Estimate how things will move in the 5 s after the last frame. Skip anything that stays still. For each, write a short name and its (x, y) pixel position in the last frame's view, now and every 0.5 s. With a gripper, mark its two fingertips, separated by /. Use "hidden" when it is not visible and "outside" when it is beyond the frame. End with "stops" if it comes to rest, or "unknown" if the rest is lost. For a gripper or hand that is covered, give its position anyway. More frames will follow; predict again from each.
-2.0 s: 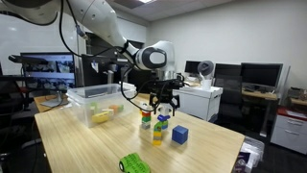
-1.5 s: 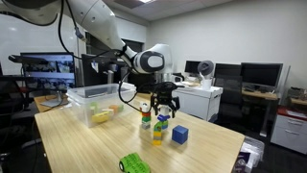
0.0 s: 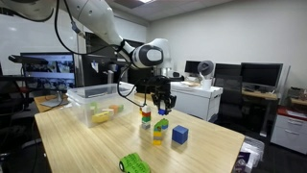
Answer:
blue and white toy block: (163, 108) (148, 100) (133, 92) (119, 85) (114, 96) (108, 107) (106, 112) stops
gripper: (167, 115)/(161, 114) (163, 88)/(158, 87) (139, 80)/(134, 79) (120, 90)/(114, 89) (119, 90)/(105, 87) (143, 90)/(127, 87) (155, 101)/(139, 99) (156, 110)/(141, 108) (152, 115)/(142, 114) (148, 116)/(143, 115) (151, 115)/(138, 113)

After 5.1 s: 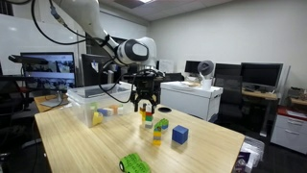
white, red and green block tower: (149, 117) (149, 117) (149, 117) (149, 113) (149, 78) (126, 71) (113, 95) (111, 111) stops
gripper: (152, 114)/(137, 112) (156, 115)/(139, 113) (156, 117)/(142, 117) (152, 117)/(146, 117) (154, 77)/(148, 77) (128, 72)/(122, 71) (119, 82)/(108, 79) (139, 81)/(123, 79) (156, 99)/(140, 98) (152, 102)/(137, 99) (149, 102)/(136, 99)

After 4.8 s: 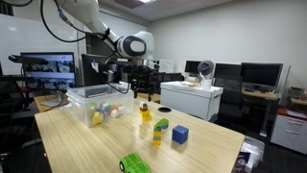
yellow, brown and white block figure: (145, 111) (145, 111) (145, 111) (145, 111) (146, 103) (144, 82) (125, 70) (108, 81) (103, 100) (102, 108) (102, 108)
gripper: (149, 101)/(136, 99) (148, 107)/(136, 104) (148, 113)/(136, 110) (145, 114)/(138, 112) (145, 113)/(140, 112) (149, 81)/(144, 81) (126, 72)/(120, 71) (110, 81)/(101, 78) (122, 79)/(106, 74) (150, 91)/(133, 88) (166, 115)/(147, 113)

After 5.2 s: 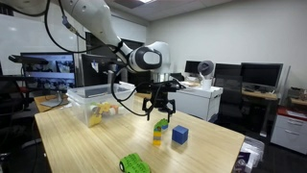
yellow, brown and white block figure: (102, 108) (102, 108) (102, 108) (102, 108) (102, 108) (102, 108) (102, 108) (102, 109) (106, 112) stops
green and blue toy block: (164, 124) (164, 124) (164, 124) (164, 123) (165, 120) (161, 92) (126, 70) (99, 103) (98, 107) stops
gripper: (168, 122)/(149, 120) (169, 129)/(152, 127) (172, 129)/(154, 128) (169, 127)/(156, 126) (169, 130)/(162, 129) (165, 96)/(159, 96) (131, 76)/(125, 75) (109, 82)/(98, 79) (126, 81)/(110, 77) (158, 95)/(140, 94) (166, 120)/(146, 119)

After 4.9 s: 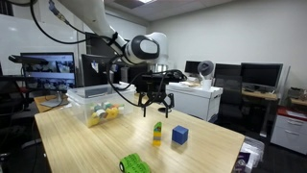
green and yellow block tower: (157, 134) (157, 134) (157, 130) (157, 126) (154, 93) (129, 77) (120, 95) (116, 108) stops
gripper: (166, 117)/(146, 116) (166, 133)/(145, 132) (161, 137)/(145, 136) (160, 128)/(153, 128) (157, 94)/(151, 94) (131, 76)/(125, 75) (118, 83)/(109, 81) (130, 84)/(114, 81) (162, 96)/(145, 93) (181, 114)/(164, 111) (190, 137)/(174, 132)

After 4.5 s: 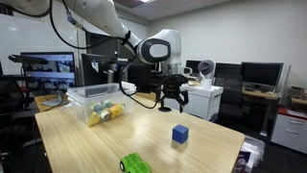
blue cube: (180, 135) (181, 134) (181, 134) (178, 129) (157, 105) (137, 81) (123, 87) (111, 101) (107, 106) stops
gripper: (180, 113)/(163, 110) (190, 136)/(174, 131) (188, 145)/(175, 141) (188, 138)/(178, 135) (178, 90)/(169, 90) (144, 80)/(135, 79) (120, 87)/(109, 84) (121, 87)/(105, 83) (143, 93)/(124, 89) (159, 105)/(139, 103) (173, 115)/(153, 118)

